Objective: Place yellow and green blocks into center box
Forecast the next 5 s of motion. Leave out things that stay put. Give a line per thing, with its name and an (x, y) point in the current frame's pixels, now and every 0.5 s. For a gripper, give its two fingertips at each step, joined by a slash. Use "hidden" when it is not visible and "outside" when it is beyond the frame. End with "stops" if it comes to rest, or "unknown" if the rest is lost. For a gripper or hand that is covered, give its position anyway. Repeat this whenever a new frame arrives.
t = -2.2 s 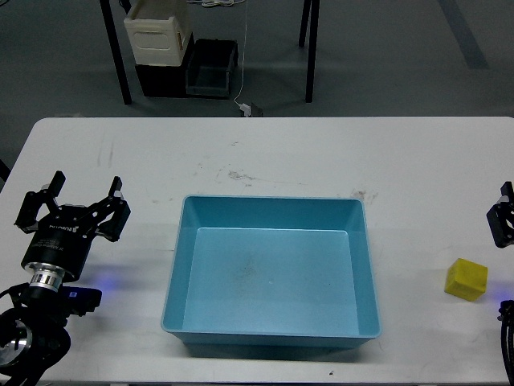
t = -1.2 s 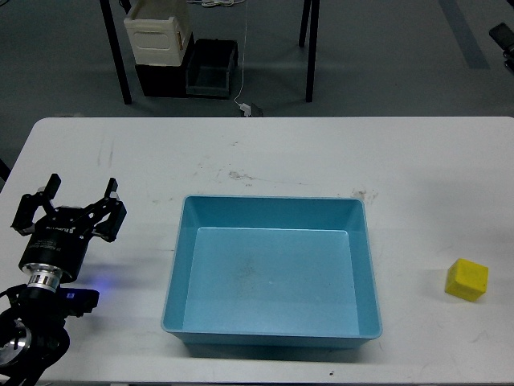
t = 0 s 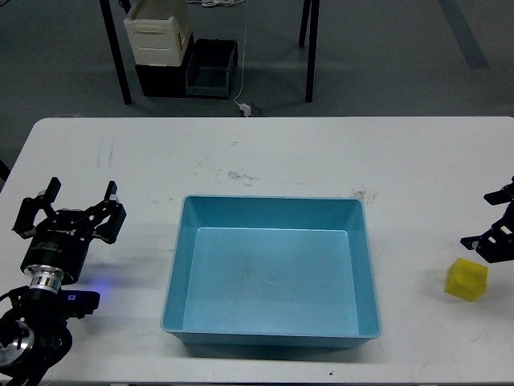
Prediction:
yellow block: (467, 280) (467, 280) (467, 280) (448, 254) (412, 204) (376, 154) (326, 217) (330, 258) (318, 278) (315, 279) (311, 280)
left gripper: (55, 180)/(112, 183) (57, 181)/(113, 184) (56, 182)/(113, 186) (54, 183)/(110, 186) (50, 182)/(107, 184) (47, 181)/(104, 183) (42, 180)/(99, 181) (37, 178)/(94, 179) (34, 176)/(90, 177) (18, 157)/(62, 160) (1, 139)/(33, 144)
right gripper: (463, 242)/(487, 198) (464, 281)/(483, 236) (454, 302)/(469, 256) (435, 280)/(452, 235) (398, 227)/(419, 185) (362, 174)/(386, 134) (315, 236)/(329, 197) (319, 275)/(332, 238) (303, 275)/(310, 241) (245, 182)/(263, 156) (187, 90)/(216, 70)

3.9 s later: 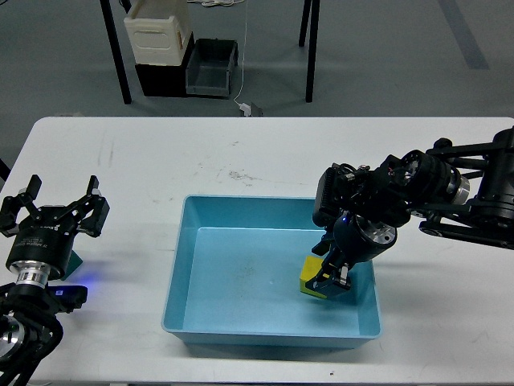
left gripper: (36, 178)/(93, 179) (19, 159)/(65, 162) (2, 141)/(36, 145) (0, 130)/(6, 114) outside outside (28, 93)/(36, 72) (88, 188)/(118, 215) (59, 217)/(84, 253) (37, 223)/(64, 257) (40, 232)/(66, 265)
right gripper: (309, 285)/(315, 250) (251, 192)/(268, 164) (193, 99)/(221, 79) (349, 13)/(388, 10) (388, 20)/(420, 0) (433, 73)/(470, 35) (463, 149)/(512, 142) (484, 182)/(512, 177) (485, 191)/(512, 186) (484, 193)/(512, 188) (484, 195)/(512, 190)

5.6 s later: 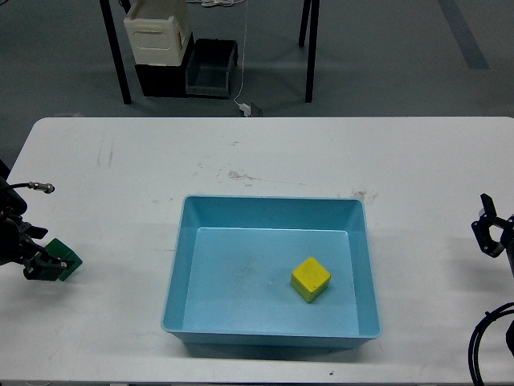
green block: (59, 259) (59, 259) (61, 237) (86, 140) (183, 112) (254, 189) (234, 236) (237, 257) (234, 253) (233, 250) (231, 245)
left gripper: (47, 232)/(71, 264) (51, 242)/(69, 268) (55, 224)/(70, 244) (80, 131)/(95, 147) (175, 100)/(192, 122) (250, 171)/(261, 202) (236, 218)/(239, 250) (237, 240)/(241, 271) (234, 236)/(239, 268) (242, 229)/(245, 266) (279, 183)/(304, 204)
right gripper: (484, 196)/(512, 191) (485, 196)/(512, 191) (485, 197)/(512, 192) (485, 197)/(512, 193) (485, 200)/(512, 195) (484, 200)/(512, 195) (483, 199)/(512, 194) (481, 201)/(512, 196) (480, 203)/(512, 198) (478, 199)/(512, 194) (459, 166)/(512, 160)

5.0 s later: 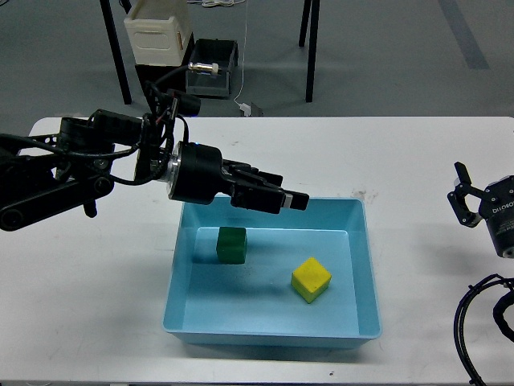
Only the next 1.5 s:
left gripper: (280, 181)/(306, 202) (209, 110)/(228, 92) (110, 121)/(162, 136) (90, 154)/(148, 168)
right gripper: (459, 165)/(512, 159) (467, 122)/(512, 125) (469, 142)/(512, 143) (465, 172)/(512, 170)

